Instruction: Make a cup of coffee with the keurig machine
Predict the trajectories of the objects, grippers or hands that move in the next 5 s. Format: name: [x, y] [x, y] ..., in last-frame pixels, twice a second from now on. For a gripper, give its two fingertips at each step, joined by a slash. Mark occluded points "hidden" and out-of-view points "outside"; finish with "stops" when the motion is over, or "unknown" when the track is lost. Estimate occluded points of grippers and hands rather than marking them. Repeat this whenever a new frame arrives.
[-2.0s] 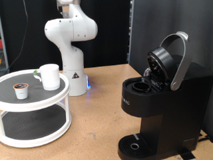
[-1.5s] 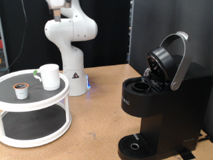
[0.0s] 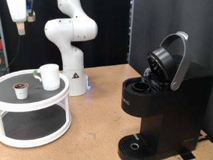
white coffee pod with orange rim: [21, 91] [21, 91] [21, 91] [21, 91] [21, 91] [21, 91] [21, 91] [21, 91] [21, 90] [20, 82] [23, 68]
white robot gripper: [22, 34]/[21, 27] [22, 46]/[21, 38] [23, 59]/[22, 50] [23, 71]/[22, 61] [23, 80]/[23, 70] [24, 87]/[23, 77] [24, 93]/[23, 82] [23, 94]/[22, 85] [22, 92]/[22, 86] [22, 83]/[21, 78] [25, 69]/[24, 64]

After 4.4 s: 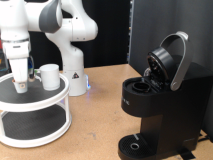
white coffee pod with orange rim: [20, 85] [21, 68] [31, 66] [48, 63] [61, 62] [75, 63] [93, 58] [101, 56] [111, 57] [118, 60] [126, 62]
white robot gripper: [22, 87]/[21, 82] [23, 69]/[22, 65] [33, 67]/[31, 62] [49, 64]/[47, 59] [62, 63]/[59, 59] [77, 65]/[72, 60] [94, 59]/[89, 55] [103, 57]/[97, 53] [114, 58]/[106, 53] [123, 61]/[114, 55] [132, 64]/[122, 57]

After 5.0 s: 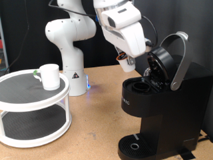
white coffee pod with orange rim: [126, 62] [132, 67] [137, 72] [138, 76] [139, 79] [139, 82] [141, 85] stops
white robot gripper: [132, 64]/[122, 57] [138, 69]/[127, 62] [144, 74]/[132, 66] [145, 78]/[133, 70] [145, 81]/[134, 73] [145, 85]/[134, 76] [146, 91]/[131, 78] [145, 89]/[130, 76] [138, 82]/[124, 70] [129, 68]/[115, 58] [128, 43]/[115, 36]

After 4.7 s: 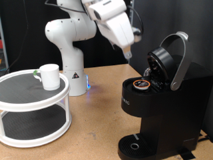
black Keurig lid with silver handle: [169, 62] [169, 62] [169, 62] [169, 62] [169, 62] [169, 62] [169, 62] [169, 62] [168, 62] [165, 63] [158, 66]
white robot gripper: [129, 58]/[115, 48] [127, 34]/[115, 27] [144, 32]/[129, 26] [160, 30]/[144, 24] [172, 26]/[154, 21] [186, 26]/[167, 22] [192, 29]/[179, 26] [190, 30]/[180, 28] [185, 31]/[180, 30] [176, 34]/[172, 33] [159, 39]/[155, 37]

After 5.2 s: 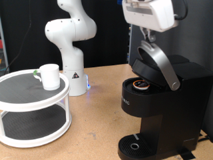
black Keurig lid with silver handle: [155, 67] [152, 72] [149, 79] [149, 81] stops
white robot gripper: [152, 41]/[148, 39] [140, 50]/[136, 49] [129, 65]/[126, 63] [126, 74]/[123, 72] [129, 72]/[125, 70] [135, 64]/[132, 62] [138, 55]/[134, 53] [130, 52]/[127, 50] [121, 49]/[119, 47] [113, 46]/[111, 44] [102, 39]/[100, 38]

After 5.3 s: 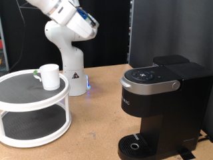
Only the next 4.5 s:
white robot gripper: [95, 36]/[93, 34] [84, 34]/[82, 33] [74, 33]/[72, 32] [68, 34]/[66, 33] [60, 34]/[59, 32] [52, 33]/[51, 31] [46, 33]/[45, 32] [44, 39]/[43, 37] [38, 47]/[37, 46] [36, 55]/[36, 52]

